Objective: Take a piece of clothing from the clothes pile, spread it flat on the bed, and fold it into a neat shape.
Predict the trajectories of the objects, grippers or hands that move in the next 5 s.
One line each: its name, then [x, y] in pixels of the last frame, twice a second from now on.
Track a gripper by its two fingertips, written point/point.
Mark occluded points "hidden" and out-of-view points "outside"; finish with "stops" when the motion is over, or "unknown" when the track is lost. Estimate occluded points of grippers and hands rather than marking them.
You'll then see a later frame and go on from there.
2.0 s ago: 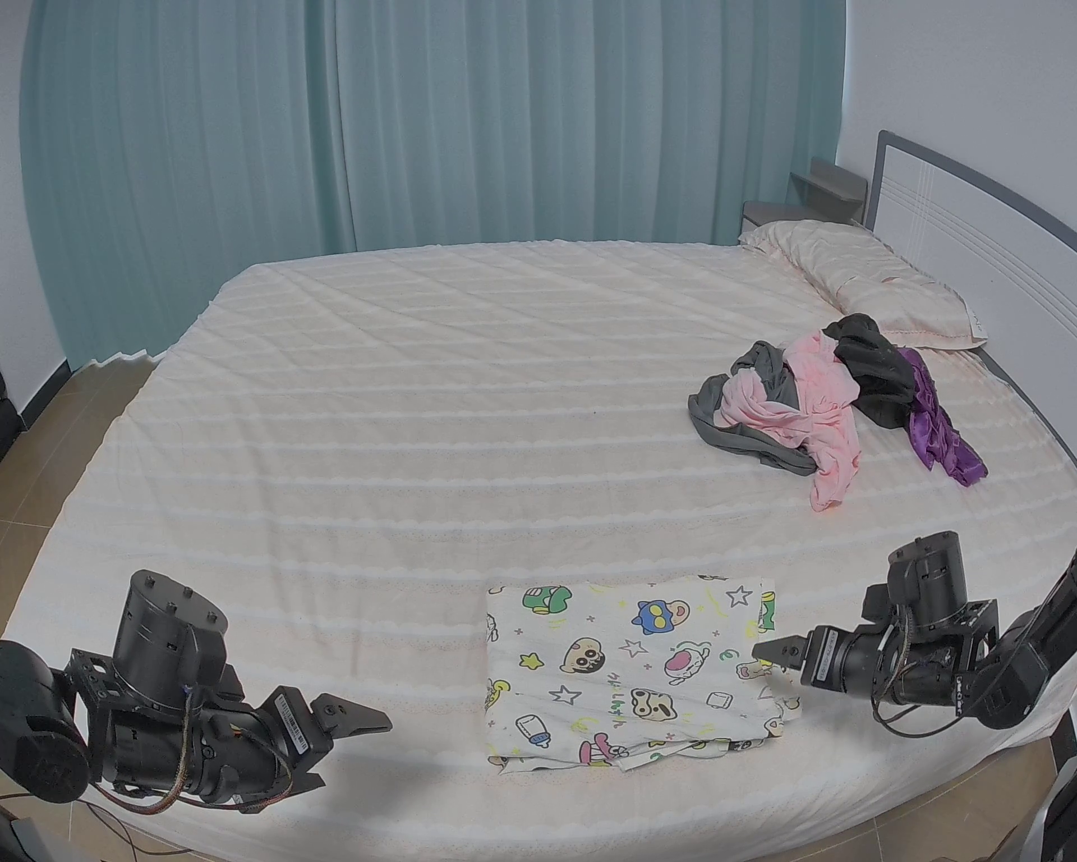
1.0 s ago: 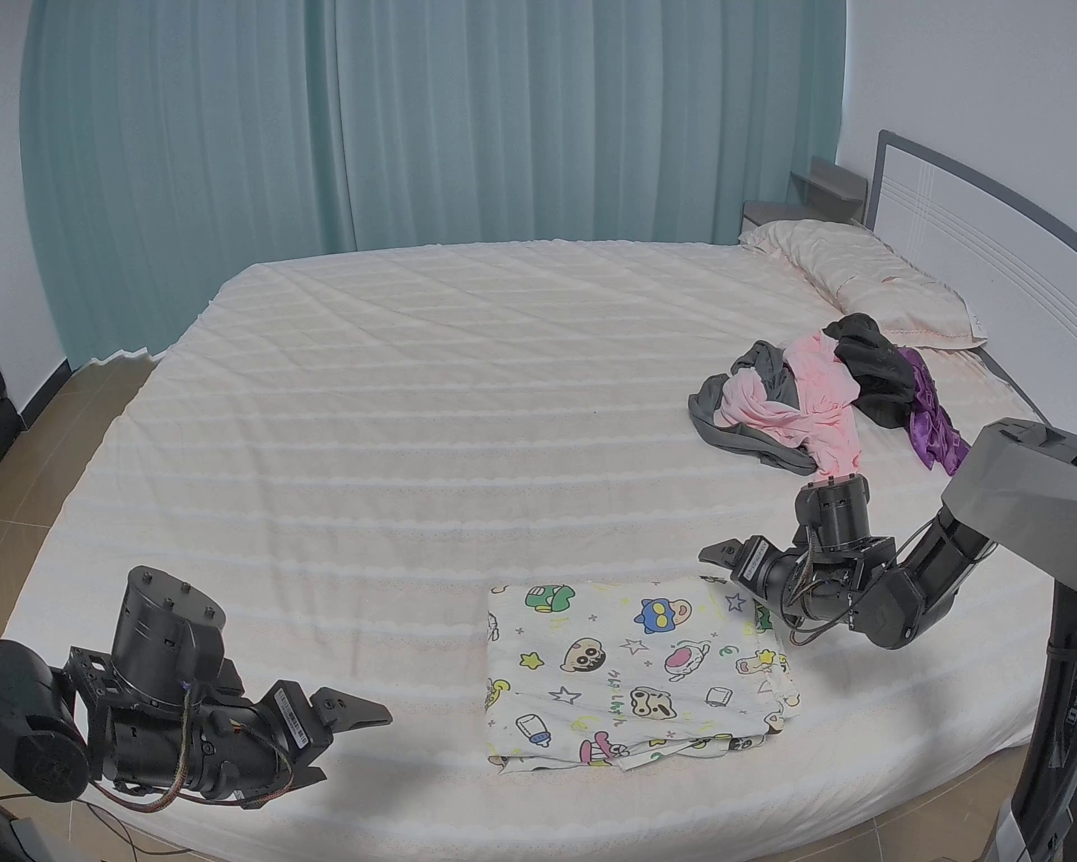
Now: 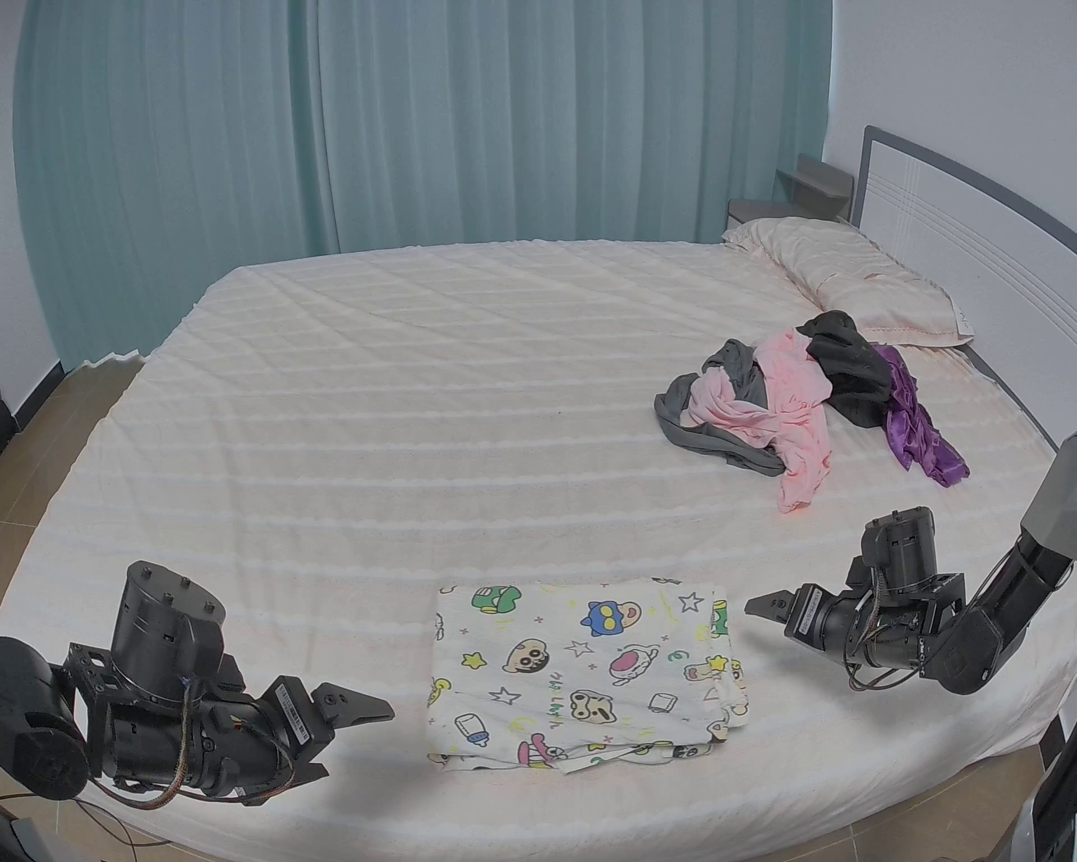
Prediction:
white cartoon-print garment: [582, 675] [572, 678] [562, 681] [552, 684] [552, 684] [552, 684] [552, 684] [553, 684] [557, 683] [564, 681] [568, 679]
robot's left gripper: [324, 770]/[389, 713] [343, 704]/[411, 652] [368, 687]/[433, 644] [369, 686]/[434, 644] [383, 687]/[448, 646] [397, 687]/[463, 647] [427, 680]/[444, 670] [434, 674]/[441, 669] [438, 668]/[446, 663] stops
robot's right gripper: [750, 606]/[807, 637] [714, 646]/[774, 670] [686, 662]/[744, 685] [656, 661]/[713, 680] [644, 668]/[701, 686] [642, 668]/[700, 687] [656, 676]/[671, 681] [667, 671]/[672, 672] [672, 665]/[677, 666] [680, 653]/[685, 655] [688, 645]/[693, 647]

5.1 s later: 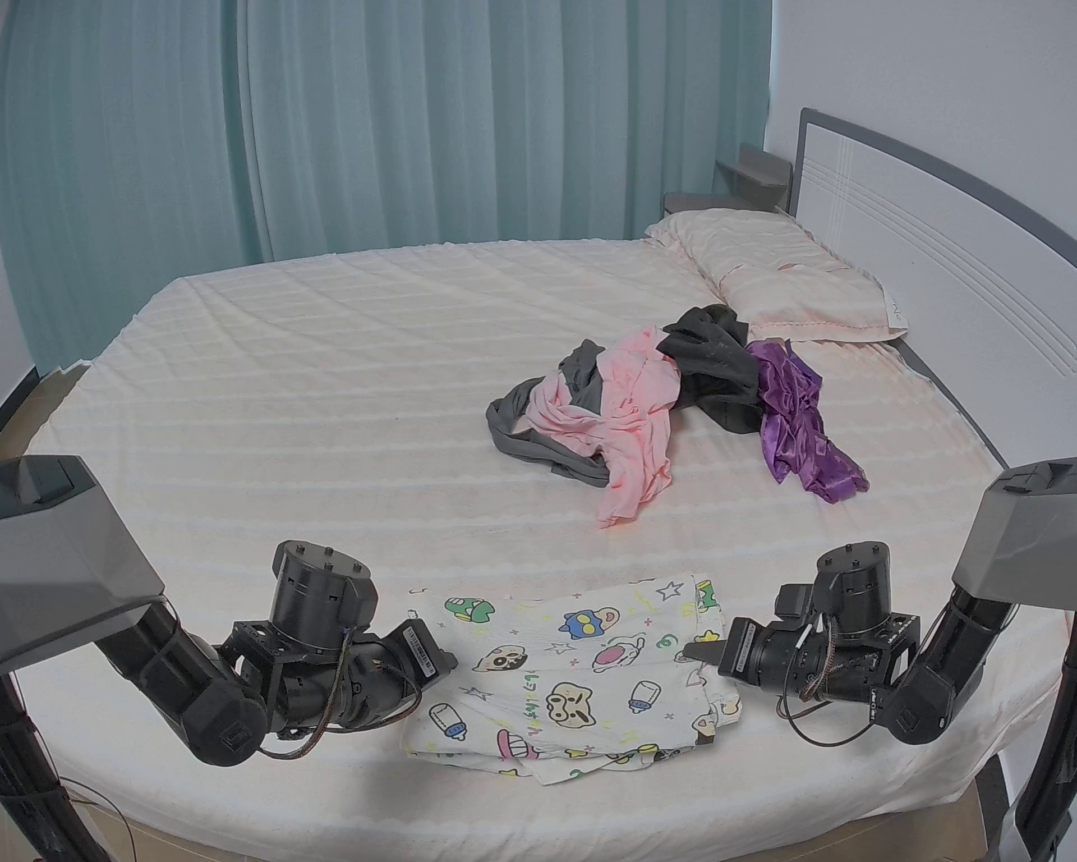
white cartoon-print garment: [569, 678] [567, 699] stops
robot's left gripper: [443, 666]/[451, 661] [413, 699]/[466, 663] [392, 683]/[456, 628] [424, 708]/[490, 652] [427, 739]/[496, 688] [416, 718]/[483, 662] [415, 718]/[481, 663] [417, 724]/[484, 670] [401, 710]/[467, 655] [264, 579]/[335, 527] [97, 581]/[165, 546]
robot's right gripper: [689, 647]/[694, 649] [687, 657]/[707, 666] [697, 625]/[752, 649] [691, 628]/[747, 652] [668, 656]/[727, 673] [649, 715]/[713, 721] [689, 745]/[692, 745] [710, 755]/[716, 754] [695, 714]/[763, 711] [811, 574]/[871, 578] [932, 599]/[984, 580]

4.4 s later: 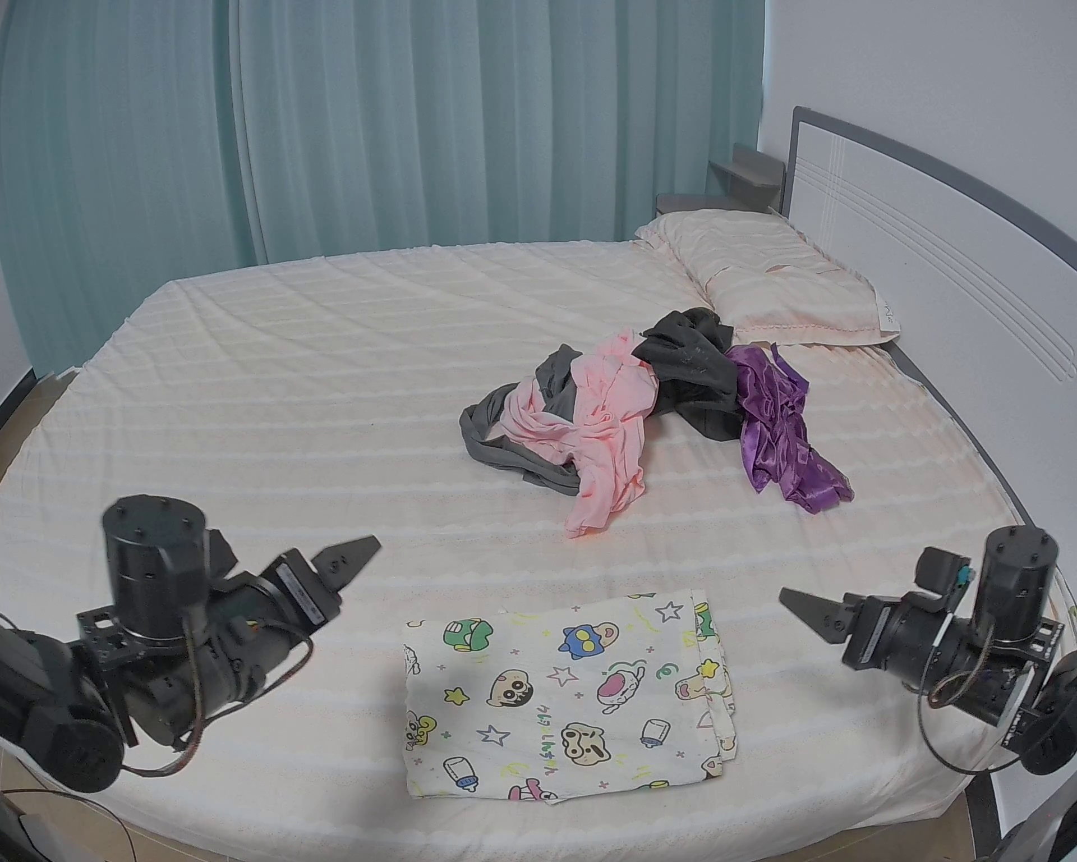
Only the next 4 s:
robot's left gripper: [308, 604]/[376, 548] [120, 576]/[190, 539] [18, 601]/[81, 573] outside/[10, 608] outside outside/[48, 679] [35, 690]/[108, 731] [53, 715]/[135, 765] [53, 718]/[130, 761]
robot's right gripper: [783, 594]/[845, 600] [913, 579]/[966, 565] [975, 704]/[1030, 662] [1015, 708]/[1074, 677] [1024, 712]/outside [1005, 737]/[1069, 675] [1005, 733]/[1066, 686] stops

